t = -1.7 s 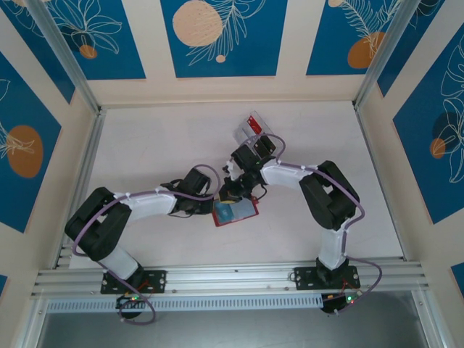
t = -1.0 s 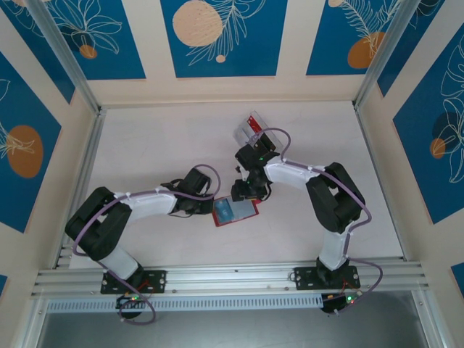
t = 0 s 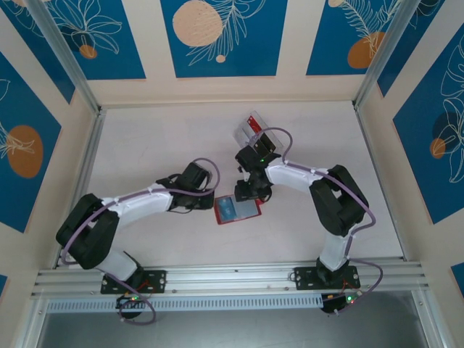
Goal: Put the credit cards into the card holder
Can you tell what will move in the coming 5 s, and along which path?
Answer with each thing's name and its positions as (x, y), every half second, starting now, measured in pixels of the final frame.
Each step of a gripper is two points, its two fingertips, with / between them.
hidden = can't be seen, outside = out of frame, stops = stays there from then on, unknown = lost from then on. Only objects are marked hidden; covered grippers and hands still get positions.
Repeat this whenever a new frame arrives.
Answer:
robot's left gripper: (212, 203)/(212, 203) (224, 200)/(224, 200) (220, 205)/(220, 205) (219, 207)/(219, 207) (219, 207)/(219, 207) (224, 198)/(224, 198) (227, 207)/(227, 207) (227, 207)/(227, 207) (216, 204)/(218, 205) (205, 205)/(206, 204) (205, 205)/(206, 205)
robot's right gripper: (240, 199)/(252, 197) (248, 204)/(249, 204) (252, 209)/(253, 209) (248, 210)/(249, 210) (240, 210)/(240, 210) (240, 209)/(240, 209) (242, 209)/(243, 209) (235, 209)/(235, 209) (231, 210)/(232, 210) (213, 207)/(216, 207) (232, 191)/(236, 191)

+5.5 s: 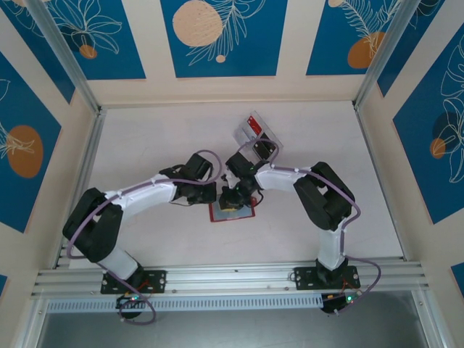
robot's left gripper: (213, 198)/(214, 198) (219, 204)/(219, 204) stops
robot's right gripper: (222, 209)/(225, 209) (243, 176)/(250, 177) (242, 140)/(254, 139) (237, 130)/(246, 129) (239, 135)/(247, 133) (240, 136)/(246, 134) (237, 137)/(244, 134) (237, 138)/(244, 135) (238, 139)/(243, 136) (238, 139)/(242, 136) (238, 140)/(240, 139)

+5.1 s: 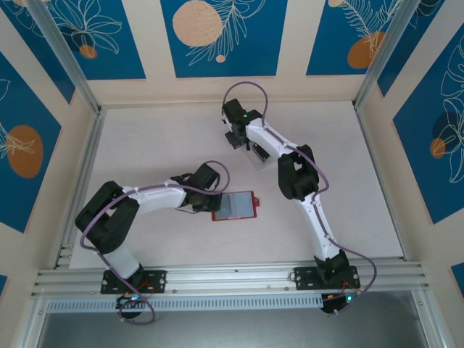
white patterned credit card: hidden hidden (244, 139) (240, 181) (234, 190) (231, 194) (230, 196) stops
robot's right gripper: (238, 140)/(240, 139) (237, 136)/(238, 135) (240, 128)/(241, 128) (242, 177)/(243, 177) (236, 191)/(236, 191) (232, 192)/(232, 192) (232, 194)/(233, 194) stops

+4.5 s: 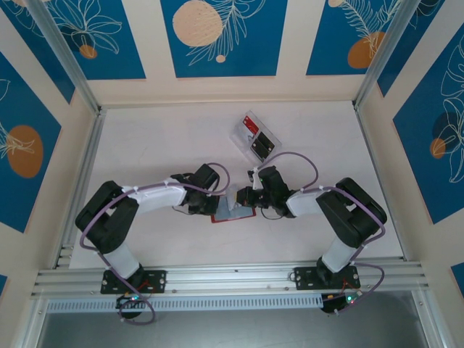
white patterned credit card: (233, 198) (230, 197) (229, 200) (229, 205) (226, 206) stops
robot's right gripper: (236, 197)/(236, 197) (234, 197)/(234, 197) (234, 200)/(234, 200) (234, 206)/(235, 206) (231, 205)/(231, 206) (226, 207)/(226, 207) (229, 201)/(239, 203) (231, 204)/(231, 204) (229, 209)/(230, 209) (232, 200)/(233, 200) (244, 199)/(245, 199)

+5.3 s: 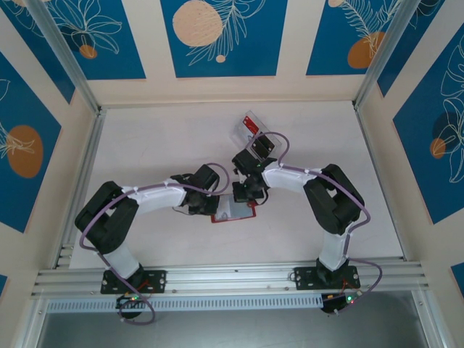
robot's left gripper: (213, 211)/(213, 211) (213, 211)/(213, 211) (207, 204)/(216, 205) (214, 213)/(225, 217) (215, 208)/(228, 214) (213, 209)/(226, 216) (212, 210)/(224, 216) (210, 206)/(222, 212) (212, 202)/(223, 208) (204, 201)/(214, 205) (207, 206)/(217, 209)
robot's right gripper: (239, 200)/(240, 200) (225, 203)/(226, 203) (220, 202)/(221, 203) (217, 201)/(221, 203) (216, 200)/(222, 202) (215, 199)/(222, 202) (214, 198)/(222, 202) (218, 195)/(229, 199) (223, 190)/(236, 194) (231, 191)/(240, 193) (239, 215)/(242, 216)

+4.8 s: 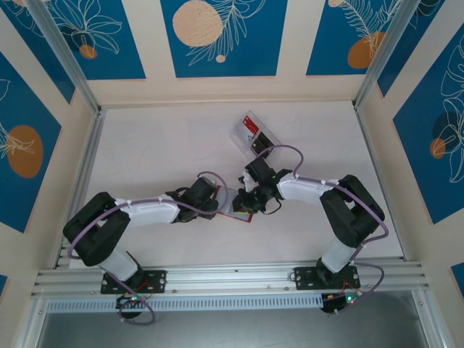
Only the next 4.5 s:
white patterned credit card: (225, 199) (230, 199) (233, 199) (230, 201) (220, 208) (221, 208) (226, 205) (231, 202) stops
robot's left gripper: (203, 203)/(213, 206) (211, 212)/(219, 215) (215, 193)/(225, 195) (218, 191)/(228, 193) (208, 192)/(219, 194) (207, 200)/(218, 201) (215, 202)/(224, 204) (222, 200)/(228, 201) stops
robot's right gripper: (234, 211)/(237, 211) (250, 210)/(253, 211) (250, 187)/(255, 188) (245, 198)/(250, 197) (226, 205)/(231, 204) (238, 199)/(244, 199) (241, 191)/(248, 190) (245, 198)/(246, 198) (250, 163)/(257, 163) (260, 136)/(271, 135)

